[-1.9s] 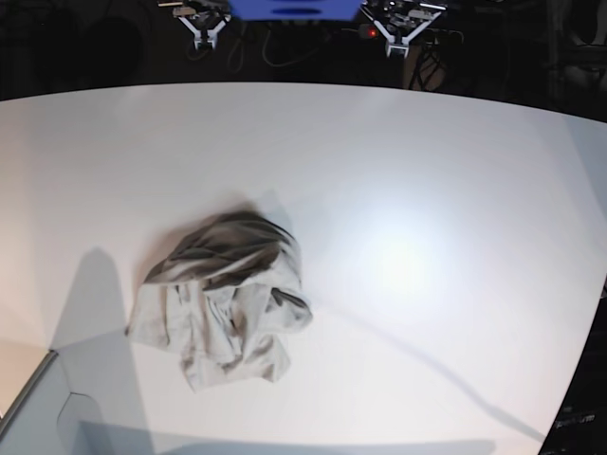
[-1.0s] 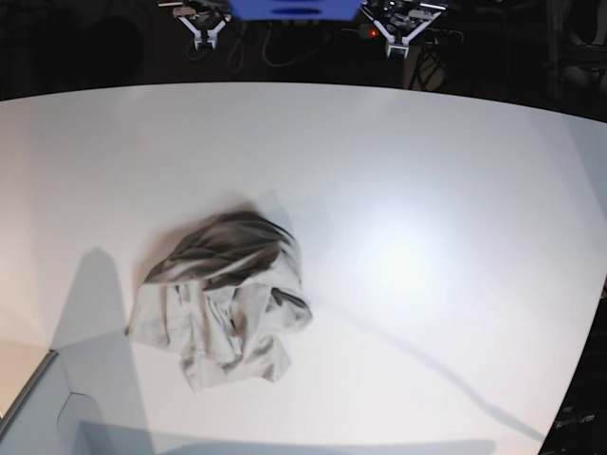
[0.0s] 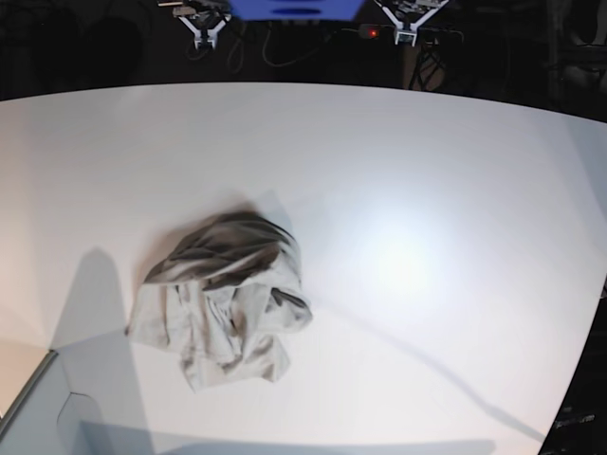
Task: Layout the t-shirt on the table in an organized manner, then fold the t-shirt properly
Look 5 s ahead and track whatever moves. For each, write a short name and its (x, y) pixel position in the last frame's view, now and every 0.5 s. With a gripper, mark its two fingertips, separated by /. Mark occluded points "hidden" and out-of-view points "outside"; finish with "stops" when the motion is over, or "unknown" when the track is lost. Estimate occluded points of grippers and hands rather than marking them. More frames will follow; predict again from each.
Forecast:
light grey t-shirt: (226, 297) (226, 297) (226, 297) (226, 297) (226, 297) (226, 297) (226, 297) (226, 297) (226, 297) (226, 297) (251, 304)
robot's left gripper: outside outside outside (448, 43)/(448, 43) (481, 171)/(451, 168) (421, 261)/(371, 256) (421, 188)/(370, 184) (343, 244)/(293, 238) (302, 265)/(254, 254) (280, 262)/(279, 262) (284, 350)/(282, 350)
robot's right gripper: (218, 5)/(217, 5) outside outside (152, 22)/(151, 22) (131, 129)/(129, 129) (156, 153)/(149, 152) (206, 189)/(193, 191) (136, 154)/(113, 155) (144, 134)/(122, 135) (145, 126)/(122, 126) (145, 124)/(122, 125)

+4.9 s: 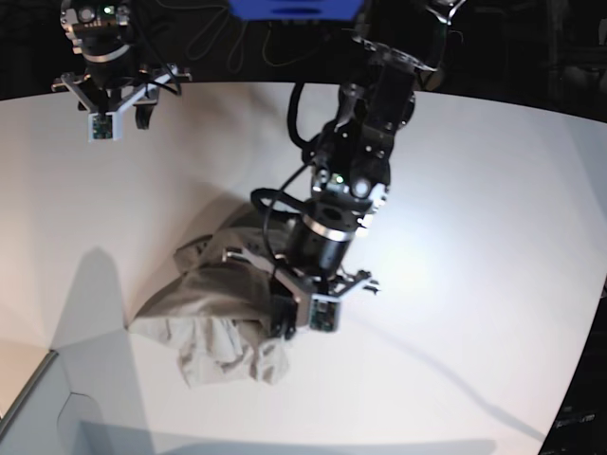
light grey t-shirt: (230, 300) (334, 324) (355, 315) (376, 305) (388, 302) (395, 302) (398, 302) (401, 299) (413, 282) (427, 251) (427, 246)
robot's left gripper: (280, 324)/(279, 324) (415, 437)/(413, 437) outside (358, 438)/(357, 438) (258, 373)/(236, 370) (436, 272)/(410, 281) (484, 207)/(466, 222) (459, 238)/(457, 239) (513, 258)/(512, 260) (579, 240)/(578, 241) (578, 215)/(577, 216)
robot's right gripper: (145, 124)/(122, 125) (145, 126)/(123, 126) (146, 132)/(123, 132) (146, 132)/(124, 133) (146, 140)/(123, 140) (146, 147)/(123, 147) (164, 154)/(141, 155) (164, 152)/(140, 153) (171, 166)/(148, 168) (252, 200)/(222, 207) (294, 246)/(268, 257)

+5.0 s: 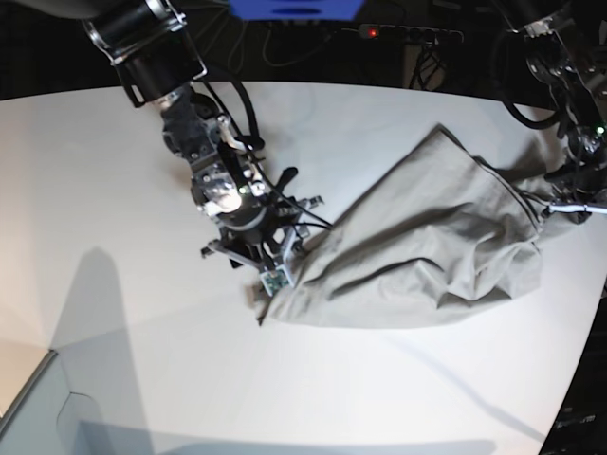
light grey t-shirt: (427, 246) (427, 246) (427, 246) (427, 246) (425, 242) (423, 239) (422, 238) (422, 235) (399, 236) (371, 238) (360, 240)
robot's left gripper: (578, 215)/(577, 216) (570, 206)/(569, 207) (562, 213)/(561, 214) (546, 196)/(545, 197) (538, 182)/(537, 182) (530, 164)/(527, 165) (577, 155)/(545, 169) (590, 163)/(558, 178) (590, 173)/(558, 189) (519, 180)/(480, 185) (489, 163)/(450, 166)
robot's right gripper: (294, 246)/(268, 257) (347, 228)/(322, 241) (355, 195)/(331, 208) (365, 185)/(341, 198) (397, 171)/(375, 188) (412, 177)/(390, 195) (412, 157)/(392, 176) (400, 165)/(397, 168) (343, 205)/(342, 206) (255, 237)/(254, 237) (217, 254)/(215, 254)

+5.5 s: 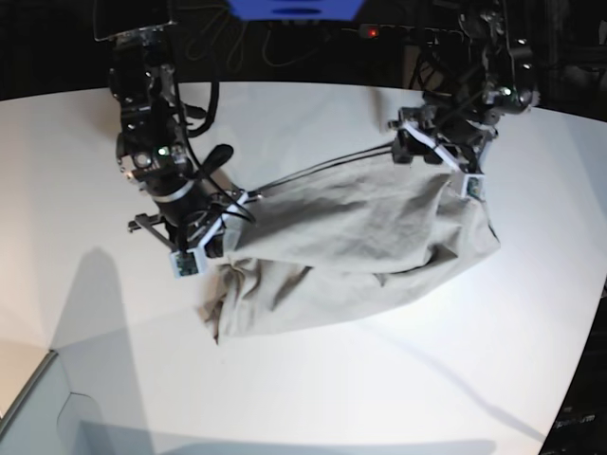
light grey t-shirt: (354, 242) (355, 240) (357, 239) (358, 237) (356, 237) (356, 237) (360, 241) (381, 267) (386, 258) (379, 242) (377, 241)
robot's left gripper: (428, 158)/(401, 157) (506, 174)/(483, 179) (453, 168)/(429, 171) (478, 159)/(455, 164) (462, 152)/(442, 156) (454, 160)/(452, 161) (459, 215)/(458, 216) (453, 389)/(452, 390) (444, 386)/(442, 386) (479, 218)/(478, 218) (480, 218)/(479, 219)
robot's right gripper: (219, 253)/(218, 253) (220, 249)/(218, 249) (220, 241)/(218, 242) (218, 241)/(217, 241) (217, 241)/(215, 242) (217, 241)/(215, 241) (207, 253)/(205, 253) (189, 360)/(187, 360) (187, 340)/(186, 340) (254, 265)/(226, 268) (272, 245)/(246, 248)

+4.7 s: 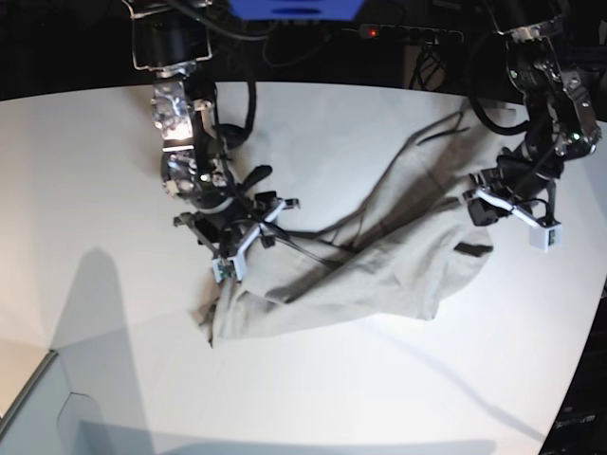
light grey t-shirt: (377, 241) (378, 242) (372, 274) (352, 353) (300, 409) (301, 400) (304, 323) (294, 303) (332, 299) (346, 289) (346, 289)
robot's left gripper: (480, 217)/(479, 217) (480, 218)/(479, 218) (480, 342)/(478, 343) outside outside (460, 453)/(458, 452) (457, 220)/(455, 220) (433, 198)/(432, 198) (552, 332)/(551, 333) (562, 339)/(530, 356) (381, 179)/(342, 183)
robot's right gripper: (269, 241)/(243, 244) (269, 249)/(252, 251) (228, 358)/(225, 358) outside outside (155, 424)/(152, 424) (149, 286)/(146, 286) (105, 267)/(102, 267) (296, 193)/(291, 196) (299, 177)/(267, 195) (166, 236)/(133, 243)

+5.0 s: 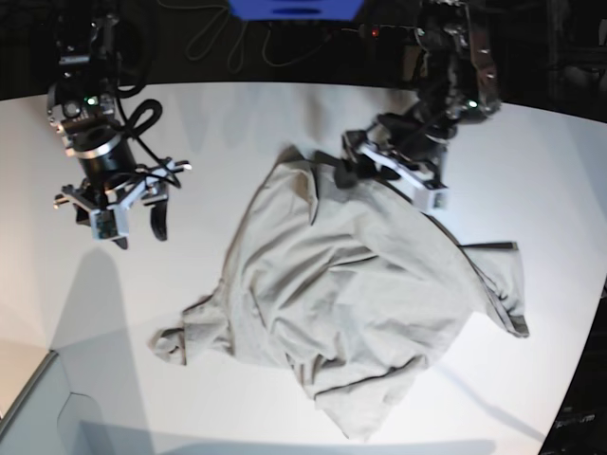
light grey t-shirt: (346, 289) (346, 289) (363, 303) (413, 282) (414, 283) (408, 273) (358, 322) (294, 384) (156, 425) (275, 370) (294, 294)
robot's left gripper: (381, 179)/(342, 183) (338, 177)/(301, 180) (391, 192)/(388, 192) (520, 200)/(517, 201) (531, 196)/(528, 197) (543, 219)/(541, 220) (514, 376)/(510, 377) outside outside (438, 373)/(435, 373) (424, 198)/(420, 197)
robot's right gripper: (166, 236)/(133, 243) (177, 228)/(144, 237) (177, 227)/(144, 237) (264, 215)/(232, 231) (277, 215)/(249, 228) (236, 208)/(234, 209) (151, 357)/(148, 358) outside outside (142, 356)/(139, 357) (208, 192)/(205, 193)

